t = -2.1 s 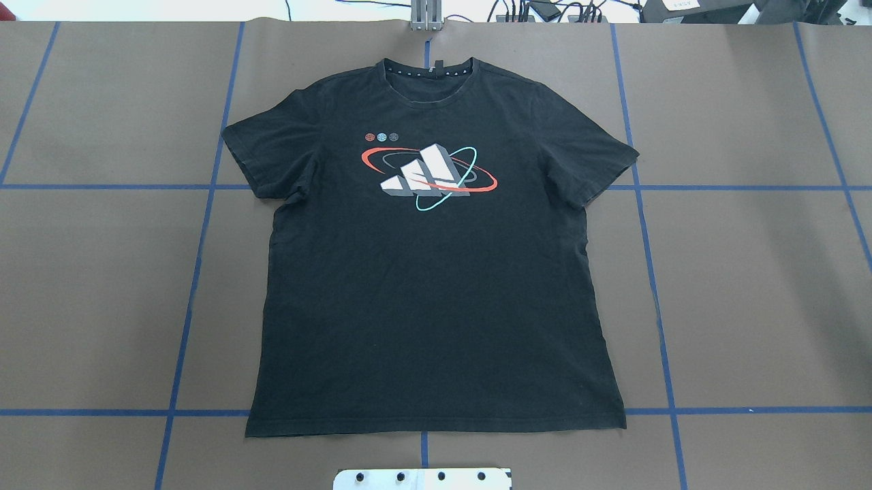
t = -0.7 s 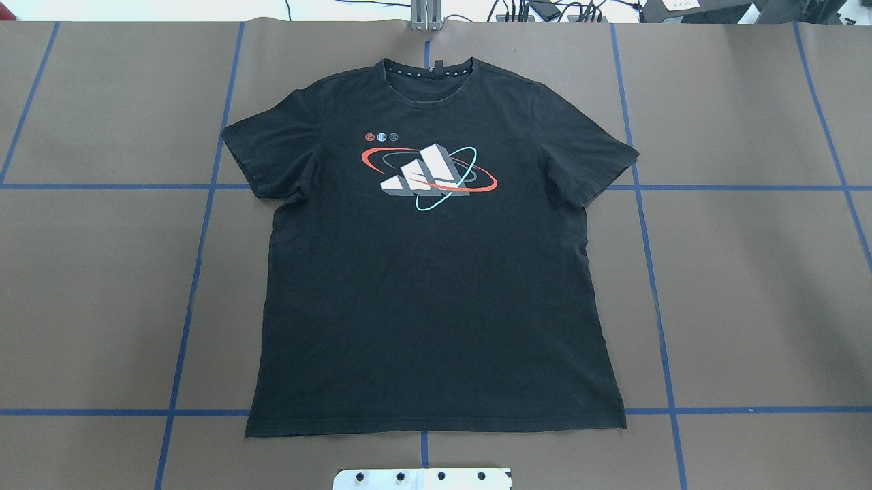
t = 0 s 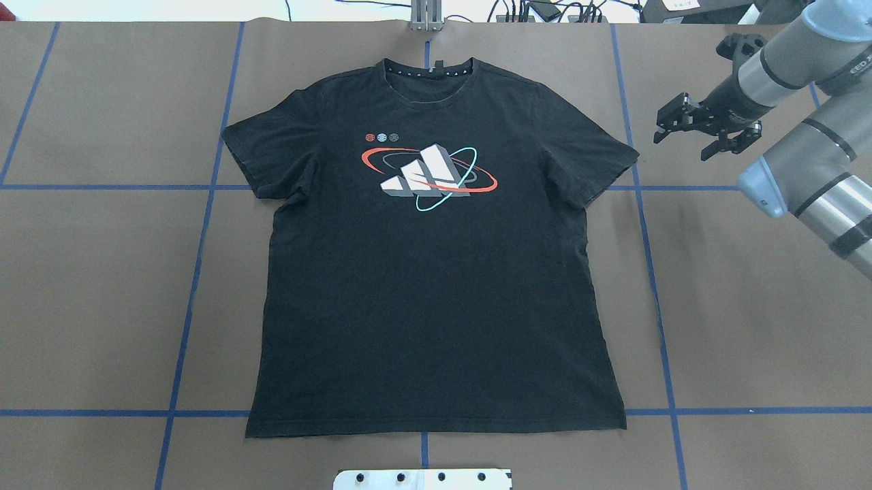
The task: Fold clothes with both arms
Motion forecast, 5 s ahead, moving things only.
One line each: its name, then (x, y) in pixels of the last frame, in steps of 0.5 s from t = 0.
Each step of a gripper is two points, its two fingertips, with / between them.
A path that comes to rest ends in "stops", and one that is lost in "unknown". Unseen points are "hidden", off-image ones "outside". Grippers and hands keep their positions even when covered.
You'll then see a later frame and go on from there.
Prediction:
robot's left gripper: outside outside outside outside outside outside outside outside (40, 86)/(81, 97) (162, 84)/(195, 99) (203, 102)/(228, 117)
robot's right gripper: (659, 143)/(703, 158) (622, 138)/(660, 153) (613, 151)/(646, 163) (619, 157)/(630, 161) (621, 144)/(622, 145) (563, 139)/(565, 140) (507, 141)/(508, 142) (487, 139)/(504, 146) (506, 149)/(550, 166) (545, 176)/(589, 193) (552, 180)/(596, 197)

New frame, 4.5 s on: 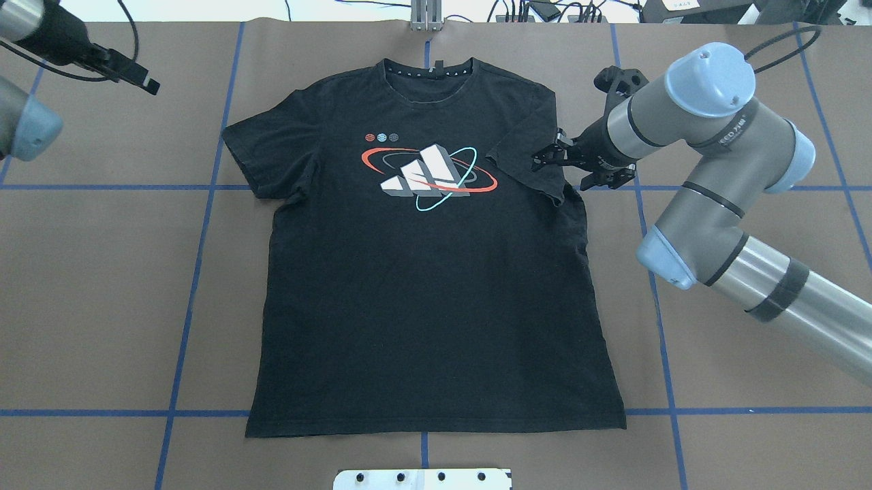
robot's left gripper: (168, 85)/(201, 101) (206, 103)/(229, 118) (219, 117)/(238, 129) (223, 125)/(238, 135) (224, 131)/(236, 138) (235, 131)/(236, 131) (265, 116)/(266, 116) (315, 114)/(316, 114) (345, 111)/(345, 111) (355, 122)/(365, 120) (340, 132)/(371, 124)
robot's right gripper: (546, 177)/(591, 194) (552, 180)/(597, 197) (553, 181)/(598, 198) (552, 181)/(597, 198) (552, 181)/(597, 198) (552, 181)/(597, 198) (552, 181)/(596, 198) (553, 182)/(598, 199) (554, 183)/(599, 200) (553, 182)/(598, 199) (531, 197)/(575, 221)

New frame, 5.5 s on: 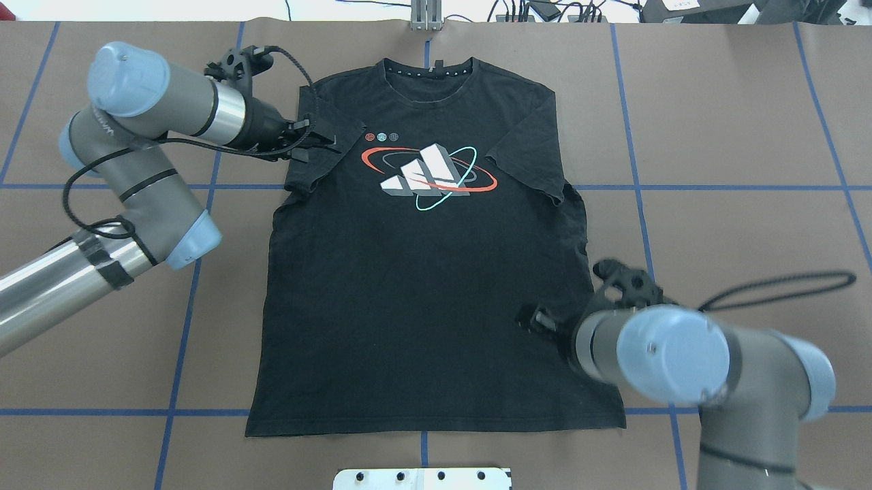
robot's left gripper: (314, 154)/(345, 146) (284, 175)/(315, 167) (283, 183)/(314, 174) (284, 184)/(315, 175) (284, 185)/(315, 175) (283, 185)/(315, 176) (260, 256)/(292, 243) (213, 367)/(255, 350) (223, 427)/(268, 410) (234, 435)/(274, 421) (243, 434)/(271, 423)
robot's right gripper: (527, 314)/(576, 342) (566, 376)/(615, 404) (584, 395)/(632, 421) (599, 405)/(644, 429) (605, 410)/(639, 427) (618, 419)/(619, 419) (625, 425)/(626, 426) stops

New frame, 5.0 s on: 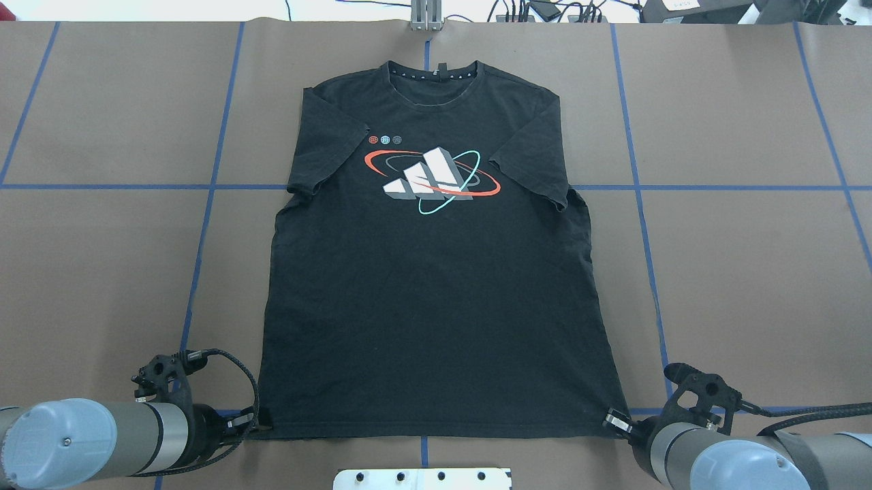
black printed T-shirt: (433, 260) (433, 260) (434, 269) (435, 279) (436, 288) (436, 255) (433, 211) (433, 192) (433, 185) stops
robot's left gripper: (242, 434)/(272, 423) (246, 432)/(266, 425) (255, 428)/(256, 428) (257, 441)/(257, 441) (245, 441)/(245, 441) (241, 334)/(241, 334) (250, 212)/(250, 212) (251, 152)/(251, 152) (262, 119)/(262, 119) (274, 108)/(274, 108) (269, 110)/(275, 106)
robot's right gripper: (627, 429)/(628, 430) (626, 429)/(628, 430) (625, 430)/(627, 431) (628, 437)/(629, 437) (649, 442)/(651, 443) (646, 365)/(648, 366) (616, 247)/(617, 248) (622, 173)/(623, 174) (614, 141)/(615, 142) (598, 133)/(599, 133) (587, 136)/(588, 137)

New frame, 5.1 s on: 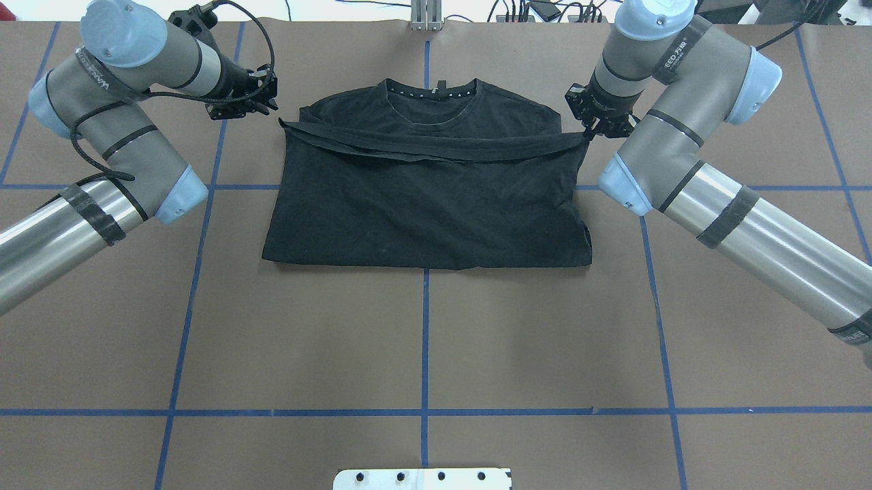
black printed T-shirt: (431, 181) (431, 181) (431, 181) (431, 181) (431, 181) (431, 181) (433, 184) (447, 199) (466, 237) (477, 279) (477, 279)
robot's left gripper: (267, 110)/(278, 103) (260, 111)/(286, 94) (260, 107)/(287, 90) (256, 100)/(283, 83) (254, 96)/(282, 79) (252, 96)/(279, 79) (251, 97)/(278, 79) (251, 97)/(278, 79) (256, 93)/(283, 76) (250, 117)/(278, 98) (252, 205)/(283, 188)
robot's right gripper: (585, 135)/(588, 137) (565, 129)/(589, 146) (570, 202)/(599, 226) (572, 237)/(601, 260) (568, 247)/(594, 267) (577, 257)/(583, 261) (581, 260)/(581, 261) (613, 290)/(613, 290) (594, 393)/(595, 393) (577, 461)/(611, 489) (565, 376)/(617, 427)

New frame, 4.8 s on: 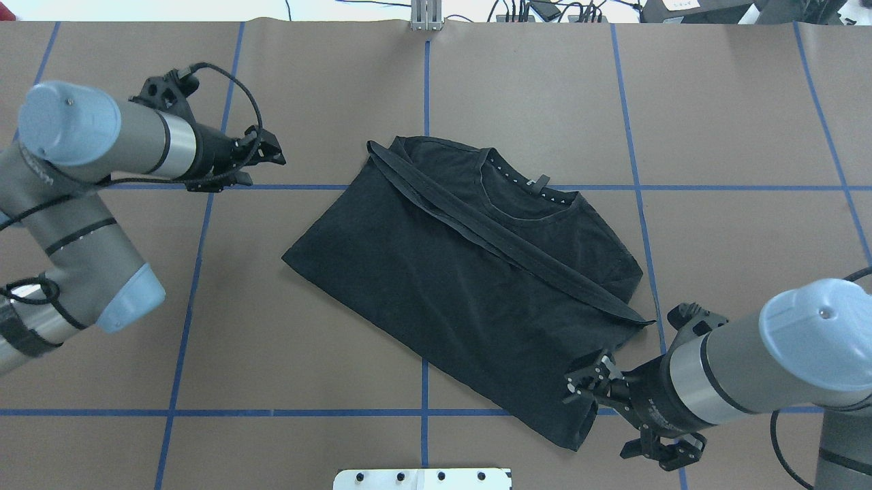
black printed T-shirt: (477, 279) (477, 279) (477, 279) (477, 279) (472, 275) (455, 252) (451, 228) (449, 206) (443, 199) stops
robot's left gripper: (254, 168)/(283, 149) (264, 252)/(295, 235) (280, 269)/(311, 254) (287, 266)/(310, 254) (292, 241)/(293, 240) (306, 149)/(307, 149) (352, 77)/(353, 77) (359, 51)/(359, 51) (341, 26)/(357, 21) (294, 49)/(337, 36) (261, 75)/(303, 63)
robot's right gripper: (568, 410)/(623, 460) (562, 340)/(611, 389) (564, 332)/(612, 380) (567, 332)/(615, 380) (567, 333)/(615, 381) (570, 318)/(617, 367) (576, 290)/(620, 340) (566, 283)/(609, 331) (540, 297)/(586, 338) (498, 325)/(551, 341) (469, 327)/(511, 315)

